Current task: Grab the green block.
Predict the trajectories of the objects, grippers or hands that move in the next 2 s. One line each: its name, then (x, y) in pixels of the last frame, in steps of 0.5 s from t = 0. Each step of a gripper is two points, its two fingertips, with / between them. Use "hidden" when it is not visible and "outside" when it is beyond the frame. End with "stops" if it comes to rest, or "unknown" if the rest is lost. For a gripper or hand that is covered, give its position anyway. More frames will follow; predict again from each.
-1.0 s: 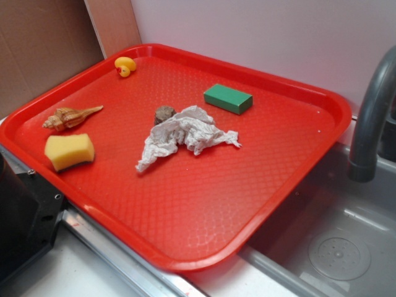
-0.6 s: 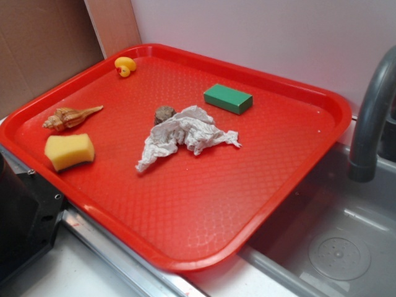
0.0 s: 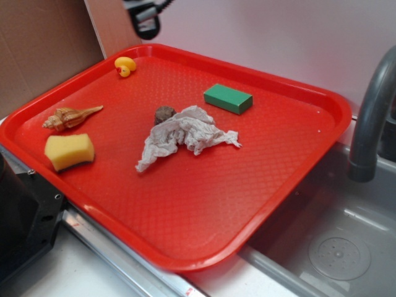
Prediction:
robot's right gripper: (141, 12)/(152, 35) (165, 13)/(172, 36) (199, 39)/(196, 67) (223, 70)/(215, 98) (243, 93)/(231, 122)

